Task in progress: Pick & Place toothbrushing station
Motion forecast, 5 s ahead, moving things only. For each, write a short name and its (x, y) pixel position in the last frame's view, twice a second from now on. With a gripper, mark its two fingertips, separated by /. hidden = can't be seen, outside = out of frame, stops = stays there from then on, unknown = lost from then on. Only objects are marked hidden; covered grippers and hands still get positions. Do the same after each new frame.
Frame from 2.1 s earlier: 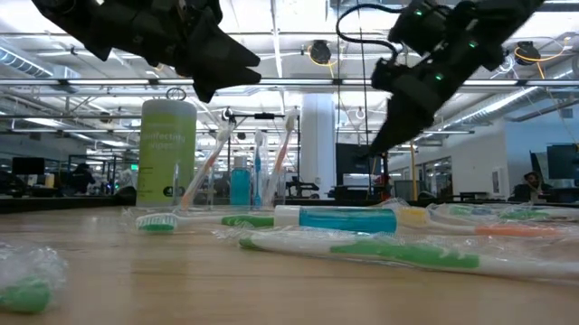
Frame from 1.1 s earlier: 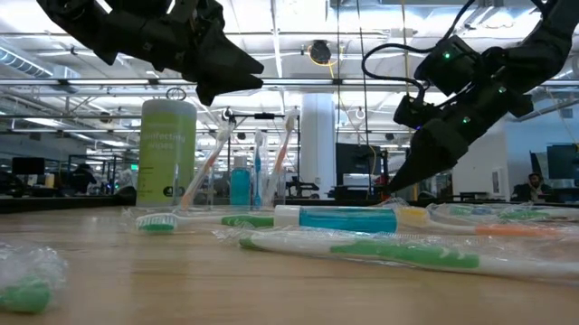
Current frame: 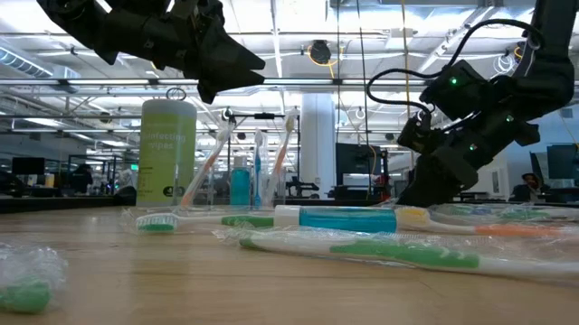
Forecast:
wrapped purple toothbrush: (333, 209) (321, 193) (276, 158) (225, 154) (201, 181) (200, 178) (199, 177) (199, 181) (195, 179) (197, 150) (220, 86)
robot's left gripper: (264, 80)/(264, 66) (264, 80)/(264, 66) (264, 81)/(264, 67) (260, 88)/(261, 74) (255, 161)/(257, 150) (257, 162)/(258, 152) (255, 164)/(256, 158) (255, 161)/(255, 161) (255, 162)/(255, 161) (228, 140)/(228, 140) (248, 62)/(248, 61)
robot's right gripper: (396, 208)/(394, 208) (383, 195)/(382, 194) (350, 143)/(350, 143) (305, 143)/(304, 143) (292, 158)/(292, 157) (288, 153)/(287, 152) (286, 151)/(286, 150) (285, 149)/(284, 148) (287, 152)/(283, 145) (291, 155)/(288, 146) (290, 155)/(288, 146)

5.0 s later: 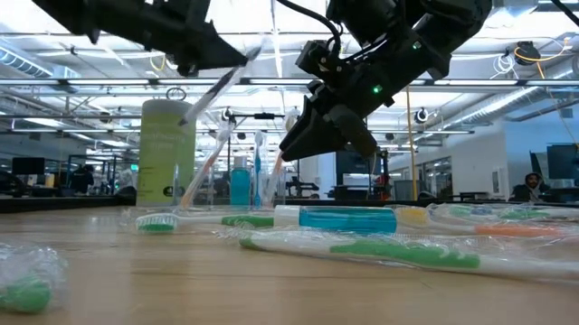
wrapped purple toothbrush: (220, 86) (214, 128) (207, 153) (208, 157) (217, 155) stops
robot's left gripper: (248, 62)/(248, 61) (230, 103)/(230, 103) (227, 118)/(229, 118) (218, 130)/(223, 130) (219, 128)/(219, 128) (243, 128)/(248, 129) (248, 118)/(256, 121) (245, 134)/(249, 134) (248, 131)/(248, 131) (231, 123)/(231, 123) (206, 135)/(206, 135)

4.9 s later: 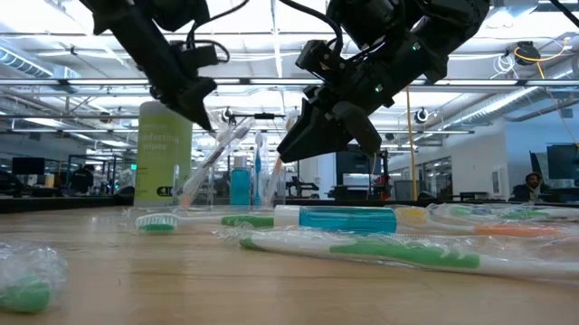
wrapped purple toothbrush: (214, 157) (214, 157) (214, 157) (212, 159) (213, 160) (212, 147) (210, 122) (215, 93) (194, 134) (191, 149) (192, 155)
robot's left gripper: (211, 130)/(211, 130) (207, 134)/(208, 134) (221, 128)/(226, 127) (228, 146)/(234, 147) (231, 149)/(233, 150) (229, 128)/(229, 128) (220, 119)/(220, 119) (225, 67)/(225, 66) (197, 114)/(197, 114) (195, 129)/(198, 128) (187, 142)/(196, 138)

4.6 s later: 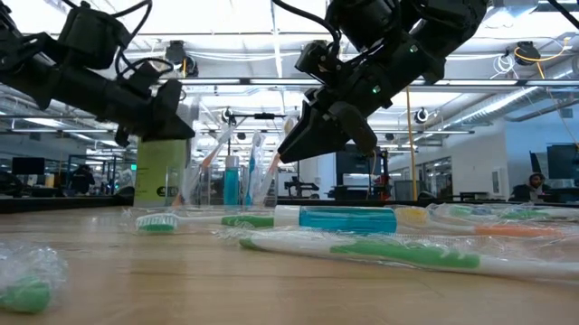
robot's left gripper: (193, 136)/(196, 134) (190, 134)/(199, 130) (193, 78)/(202, 71) (196, 40)/(201, 30) (222, 41)/(228, 34) (236, 55)/(238, 49) (245, 45)/(238, 29) (296, 96)/(288, 81) (304, 198)/(300, 199) (294, 220)/(288, 227) (299, 218)/(292, 223)
robot's right gripper: (288, 156)/(287, 150) (288, 156)/(287, 150) (288, 156)/(287, 150) (263, 119)/(263, 118) (266, 121)/(264, 121) (275, 132)/(273, 134) (345, 174)/(334, 173) (366, 170)/(358, 172) (393, 169)/(385, 173) stops

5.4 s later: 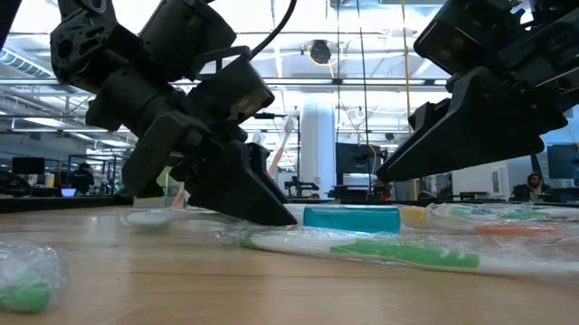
blue mouthwash bottle: (341, 218) (304, 193) (263, 140) (232, 110) (218, 127) (217, 146) (220, 162) (227, 182) stops
robot's left gripper: (296, 220)/(291, 223) (293, 203)/(288, 205) (224, 128)/(218, 133) (216, 100)/(209, 109) (212, 107)/(204, 113) (216, 128)/(207, 133) (220, 141)/(208, 147) (228, 150)/(216, 157) (247, 108)/(239, 120) (230, 38)/(231, 41) (196, 60)/(198, 57)
robot's right gripper: (394, 172)/(384, 174) (394, 173)/(384, 174) (396, 177)/(386, 178) (383, 179)/(376, 178) (376, 184)/(371, 183) (376, 185)/(371, 183) (376, 184)/(371, 183) (377, 186)/(372, 185) (375, 186)/(370, 185) (354, 176)/(356, 174) (342, 180)/(348, 178)

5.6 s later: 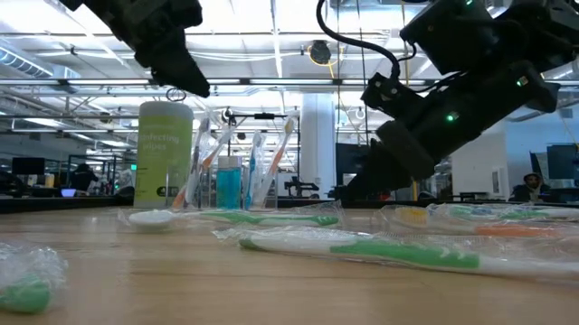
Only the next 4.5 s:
wrapped green toothbrush: (233, 218) (233, 218) (233, 218) (232, 218) (242, 198) (271, 145) (291, 94) (314, 41) (318, 32) (317, 34)
robot's left gripper: (210, 96)/(210, 89) (218, 59)/(216, 51) (202, 47)/(200, 39) (205, 49)/(204, 41) (204, 50)/(202, 41) (204, 49)/(202, 41) (215, 4)/outside (245, 23)/(247, 14) (286, 20)/(287, 9) (291, 5)/outside
robot's right gripper: (349, 193)/(354, 190) (328, 168)/(327, 167) (288, 117)/(283, 119) (278, 234)/(276, 226) (276, 237)/(275, 235) (289, 138)/(289, 137) (295, 82)/(296, 82) (319, 29)/(318, 31) (318, 32)/(317, 34) (316, 40)/(316, 42)

